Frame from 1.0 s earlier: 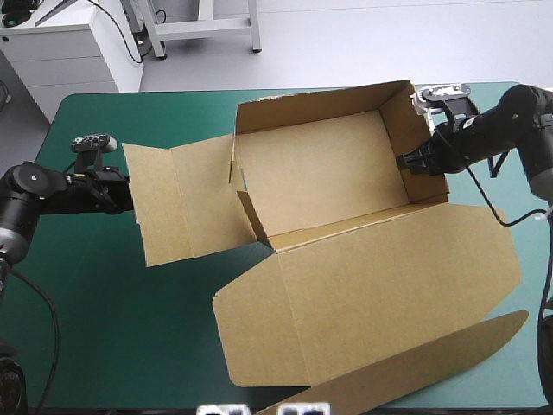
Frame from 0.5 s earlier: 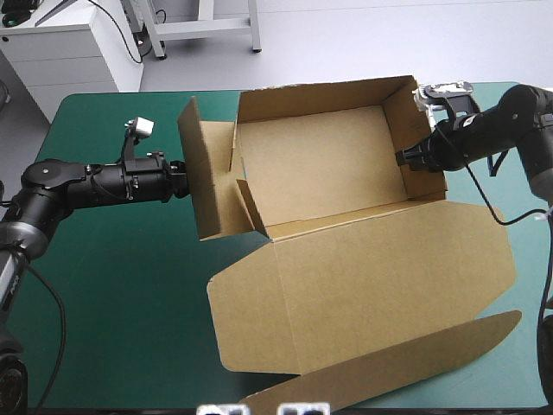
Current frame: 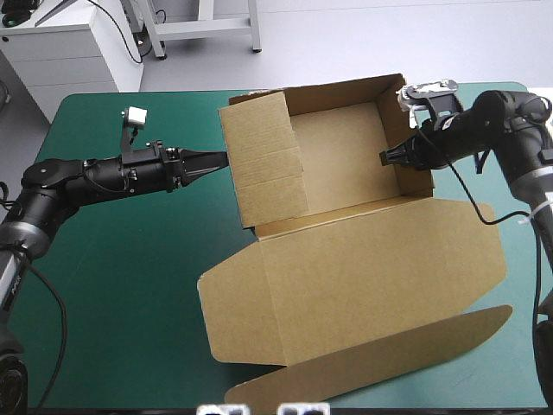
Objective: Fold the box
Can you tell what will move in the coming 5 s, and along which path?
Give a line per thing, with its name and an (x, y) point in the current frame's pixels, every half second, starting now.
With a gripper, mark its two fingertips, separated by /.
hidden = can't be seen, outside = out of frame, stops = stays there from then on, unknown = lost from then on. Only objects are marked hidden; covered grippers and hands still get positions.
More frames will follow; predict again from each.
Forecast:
brown cardboard box: (346, 242) (332, 233) (325, 219) (318, 214) (311, 212) (307, 217) (303, 252) (301, 275) (300, 280) stops
left gripper: (232, 162)/(231, 156) (232, 164)/(232, 156) (240, 164)/(251, 153) (232, 159)/(249, 149) (220, 152)/(242, 144) (216, 155)/(237, 148) (222, 181)/(240, 177) (223, 200)/(238, 200) (216, 192)/(230, 193) (178, 168)/(197, 169) (125, 168)/(150, 162)
right gripper: (395, 164)/(412, 163) (386, 159)/(404, 159) (387, 153)/(404, 154) (385, 150)/(403, 152) (383, 148)/(401, 151) (381, 153)/(399, 155) (371, 184)/(386, 185) (365, 206)/(379, 206) (354, 203)/(375, 199) (354, 181)/(377, 179) (367, 170)/(388, 173)

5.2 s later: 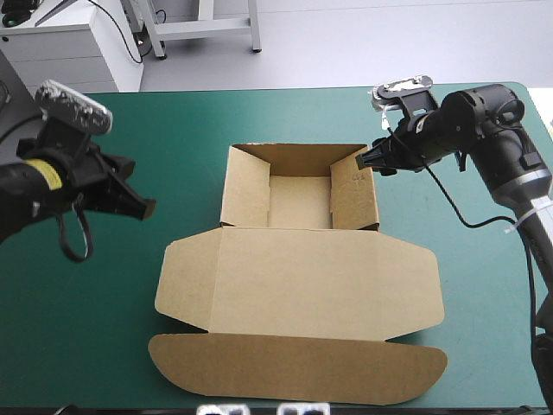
brown cardboard box: (299, 280) (315, 280) (332, 280) (348, 280) (422, 233) (462, 228) (470, 225) stops
left gripper: (105, 175)/(131, 165) (97, 232)/(125, 224) (88, 290)/(119, 284) (79, 347)/(112, 343) (79, 348)/(112, 343) (79, 346)/(113, 342) (79, 345)/(113, 341) (79, 345)/(113, 341) (82, 338)/(115, 335) (86, 332)/(118, 329) (90, 330)/(123, 328)
right gripper: (372, 170)/(392, 173) (373, 175)/(392, 176) (375, 180)/(391, 179) (377, 185)/(391, 182) (487, 162)/(502, 163) (535, 166)/(549, 169) (536, 159)/(551, 164) (503, 139)/(529, 145) (468, 180)/(497, 182) (443, 244)/(471, 244) (434, 314)/(460, 314)

